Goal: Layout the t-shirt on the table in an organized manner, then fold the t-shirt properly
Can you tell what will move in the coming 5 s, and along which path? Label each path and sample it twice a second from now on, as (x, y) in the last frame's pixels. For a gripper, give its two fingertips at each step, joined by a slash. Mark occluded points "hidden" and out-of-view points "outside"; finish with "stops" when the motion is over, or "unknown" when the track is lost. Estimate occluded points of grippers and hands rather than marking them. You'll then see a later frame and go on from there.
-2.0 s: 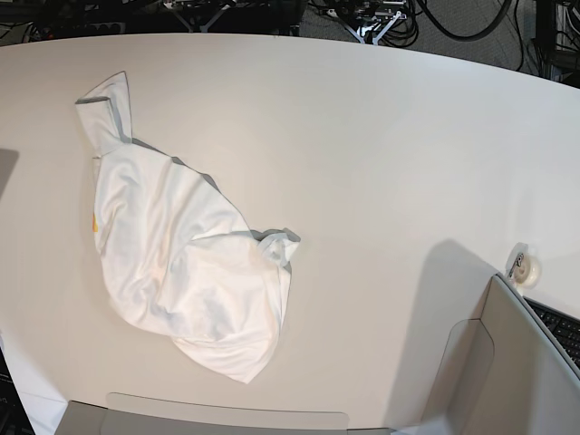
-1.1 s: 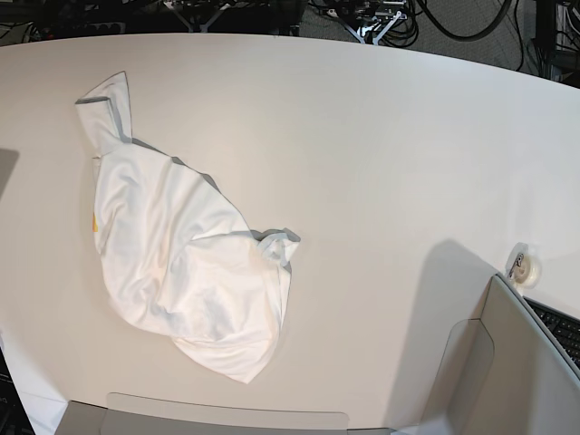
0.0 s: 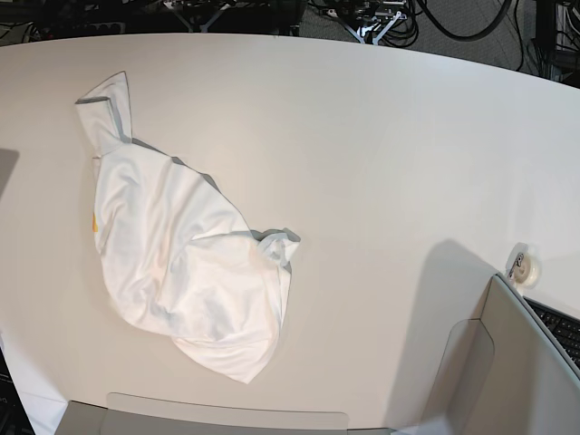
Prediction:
left gripper: (196, 38)/(199, 38) (196, 38)/(199, 38) (188, 34)/(192, 34) (166, 21)/(169, 21) (152, 14)/(156, 14) (118, 61)/(122, 61) (79, 123)/(91, 124) (61, 149)/(84, 151) (55, 155)/(78, 157) (58, 159)/(82, 162) (58, 161)/(81, 164)
right gripper: (365, 49)/(369, 49) (365, 49)/(369, 49) (370, 49)/(374, 49) (375, 41)/(379, 41) (387, 35)/(391, 35) (367, 36)/(371, 37) (331, 36)/(340, 41) (302, 42)/(316, 51) (307, 41)/(322, 51) (363, 95)/(379, 105) (361, 145)/(377, 157)

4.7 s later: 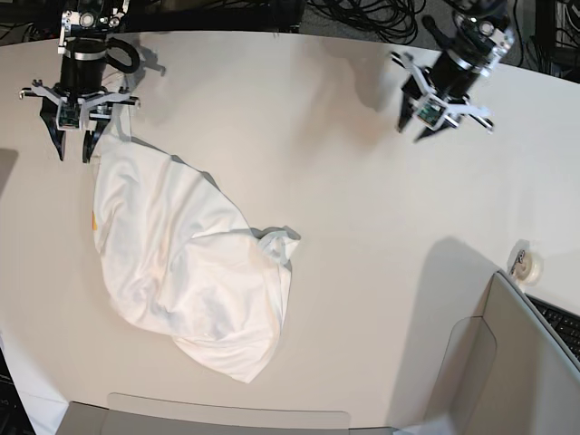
white printed t-shirt: (188, 247) (188, 247) (188, 247) (188, 247) (188, 247) (190, 248) (194, 250) (198, 252) stops
left gripper: (62, 160)/(85, 163) (56, 162)/(79, 165) (37, 150)/(59, 154) (17, 122)/(44, 128) (36, 106)/(72, 112) (70, 104)/(103, 110) (107, 110)/(128, 112) (145, 115)/(153, 114) (173, 103)/(179, 100) stops
right gripper: (399, 131)/(415, 141) (335, 155)/(351, 167) (281, 153)/(295, 168) (257, 130)/(269, 146) (259, 129)/(270, 146) (260, 125)/(271, 142) (264, 118)/(275, 134) (267, 110)/(278, 127) (284, 109)/(297, 124) (296, 133)/(310, 148) (302, 179)/(316, 197)

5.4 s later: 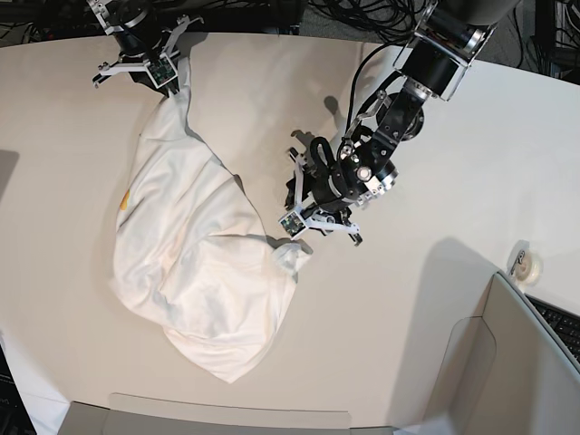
white printed t-shirt: (200, 250) (199, 250) (198, 249) (198, 248) (199, 249) (214, 250) (238, 248) (229, 239) (241, 270) (257, 320) (272, 334)
left gripper: (170, 97)/(178, 93) (170, 95)/(178, 92) (168, 92)/(175, 88) (164, 90)/(171, 86) (148, 105)/(155, 101) (93, 153)/(100, 151) (30, 219)/(36, 218) (0, 276)/(1, 277) (0, 311)/(0, 313) outside outside
right gripper: (286, 208)/(303, 226) (294, 242)/(309, 258) (298, 258)/(311, 272) (283, 247)/(298, 263) (275, 260)/(292, 269) (331, 286)/(343, 285) (412, 274)/(420, 275) (433, 265)/(443, 264) (484, 327)/(495, 323) (543, 410)/(554, 408) (571, 417)/(577, 416)

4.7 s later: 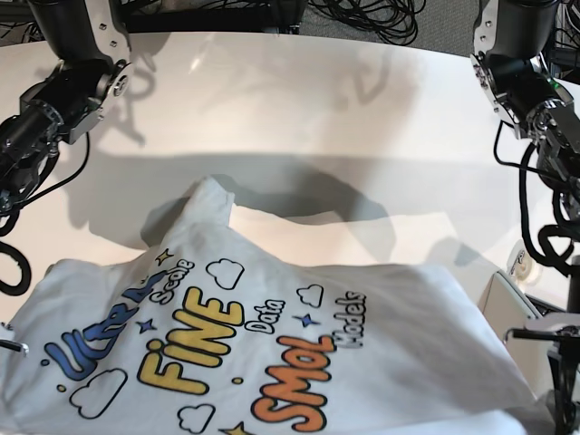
white printed t-shirt: (258, 337) (281, 333) (304, 278) (304, 211) (298, 166) (305, 184) (284, 223) (264, 235) stops
left gripper: outside (0, 384)/(0, 386) (5, 317)/(14, 306) (38, 217)/(46, 199) (62, 147)/(70, 125) (38, 222)/(48, 205) (60, 303)/(68, 299) (73, 312)/(97, 312) (46, 312)/(101, 310) (44, 257)/(90, 258) (64, 185)/(81, 189)
right gripper: (562, 433)/(574, 433) (577, 405)/(578, 403) outside outside outside (535, 331)/(548, 332) (456, 342)/(467, 343) (409, 330)/(423, 330) (416, 298)/(442, 296) (418, 256)/(448, 256) (416, 213)/(445, 217)

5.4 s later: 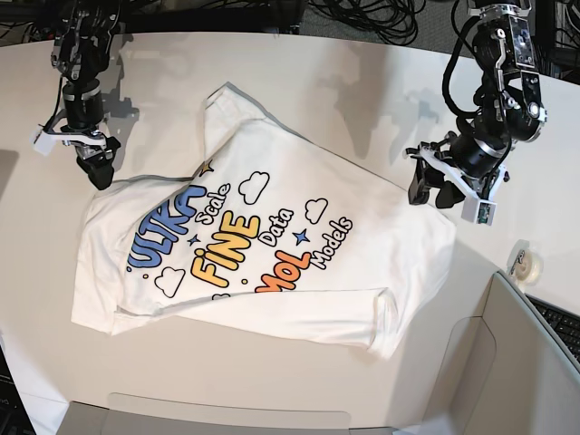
white printed t-shirt: (262, 238) (262, 238) (262, 238) (262, 238) (262, 239) (263, 238) (266, 234) (266, 233) (267, 226) (255, 222) (250, 221)
left gripper: (100, 189)/(108, 186) (96, 211)/(103, 206) (110, 191)/(119, 187) (94, 186)/(105, 178) (138, 218)/(149, 210) (178, 224)/(186, 217) (171, 198)/(179, 192) (194, 216)/(202, 210) (186, 186)/(194, 180) (126, 176)/(133, 167) (52, 164)/(60, 154)
right gripper: (412, 203)/(440, 208) (417, 199)/(444, 204) (416, 197)/(443, 202) (415, 192)/(442, 197) (416, 195)/(444, 200) (422, 205)/(450, 211) (425, 215)/(452, 221) (410, 220)/(431, 225) (383, 234)/(392, 237) (380, 244)/(388, 246) (379, 243)/(387, 245)

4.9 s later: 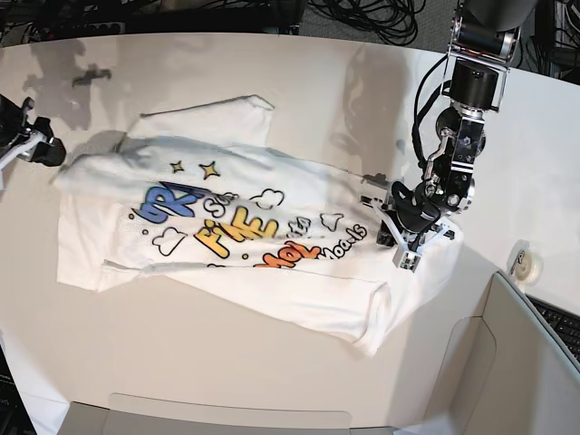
white printed t-shirt: (250, 222) (251, 219) (251, 219) (251, 219) (248, 210) (246, 201) (243, 192) (243, 192) (241, 193) (239, 196) (266, 190)
left gripper: (56, 165)/(64, 155) (36, 159)/(43, 149) (184, 128)/(190, 117) (175, 130)/(182, 124) (196, 116)/(203, 110) (218, 103)/(224, 96) (239, 90)/(246, 82) (228, 90)/(237, 85) (206, 84)/(214, 79) (146, 95)/(155, 90) (60, 120)/(71, 114)
right gripper: (379, 243)/(387, 246) (381, 242)/(389, 245) (381, 241)/(389, 244) (381, 241)/(389, 244) (391, 244)/(400, 247) (402, 247)/(411, 249) (412, 249)/(421, 252) (433, 282)/(443, 283) (420, 248)/(429, 250) (424, 221)/(432, 223) (428, 182)/(436, 186)

